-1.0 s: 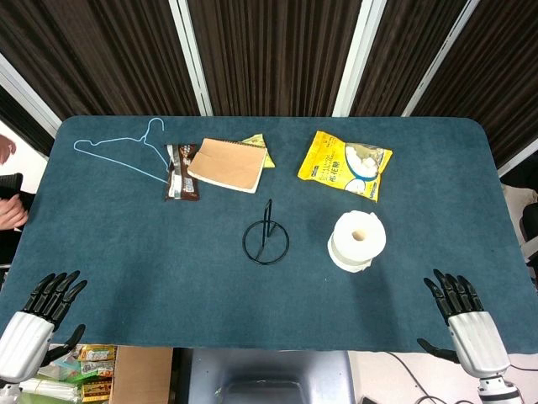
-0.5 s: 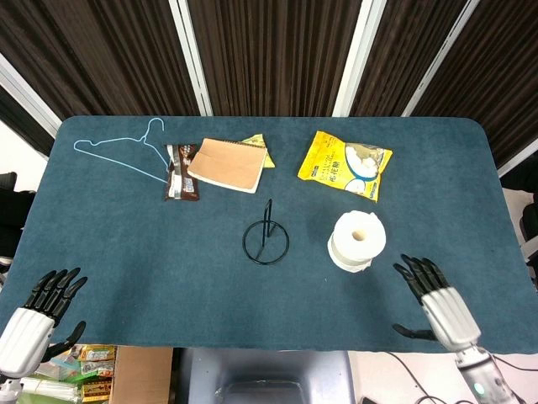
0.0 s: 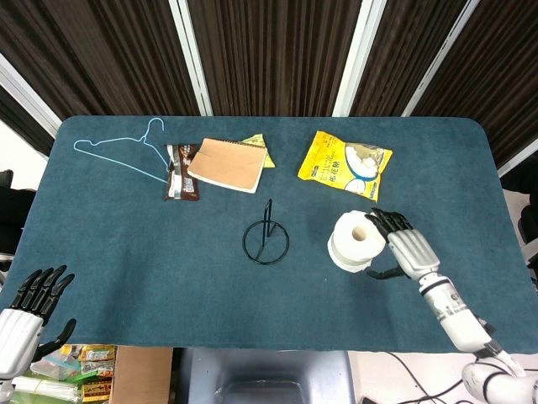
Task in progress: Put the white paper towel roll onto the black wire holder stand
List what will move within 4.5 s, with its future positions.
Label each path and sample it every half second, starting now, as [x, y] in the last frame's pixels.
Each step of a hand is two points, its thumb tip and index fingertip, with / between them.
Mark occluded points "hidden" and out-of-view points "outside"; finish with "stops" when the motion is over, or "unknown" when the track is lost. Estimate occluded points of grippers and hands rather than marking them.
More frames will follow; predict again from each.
white paper towel roll: [356, 241] [356, 241] [356, 245] [350, 231] [319, 201] [283, 196] [274, 203] [273, 214] [269, 233] [269, 234]
right robot hand: [367, 273]/[366, 215] [358, 260]/[357, 207] [356, 261]/[356, 215] [351, 250]/[353, 199] [321, 228]/[324, 164] [283, 223]/[284, 157] [273, 227]/[275, 167] [274, 230]/[278, 172] [286, 234]/[290, 165] [319, 257]/[316, 187]

